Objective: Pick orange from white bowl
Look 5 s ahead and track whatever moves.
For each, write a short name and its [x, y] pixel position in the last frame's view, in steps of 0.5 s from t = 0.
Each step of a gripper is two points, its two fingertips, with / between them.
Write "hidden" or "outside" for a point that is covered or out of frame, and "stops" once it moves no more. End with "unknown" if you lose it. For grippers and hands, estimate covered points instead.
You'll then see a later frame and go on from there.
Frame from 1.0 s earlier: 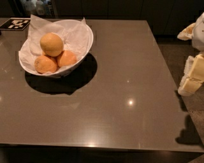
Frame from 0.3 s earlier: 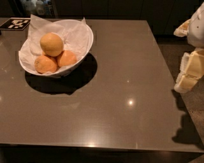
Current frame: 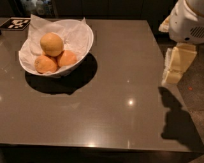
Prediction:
robot gripper: [167, 84]/[160, 29] [152, 80]/[140, 26] [145, 76]/[134, 22] [122, 64]/[108, 13] [111, 57]/[95, 9] [103, 52]/[85, 6] [91, 45]/[68, 3] [85, 46]/[61, 9] [80, 47]/[54, 15] [74, 50]/[50, 25] [70, 53]/[47, 32]

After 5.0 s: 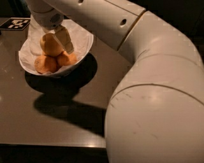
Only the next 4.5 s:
robot gripper: [70, 53]/[47, 32] [69, 51]/[45, 32] [67, 49]/[45, 34] [68, 51]/[47, 36] [70, 53]/[49, 39] [69, 52]/[51, 40] [68, 51]/[52, 41] [67, 52]/[52, 39] [69, 53]/[53, 38] [67, 55]/[50, 38]

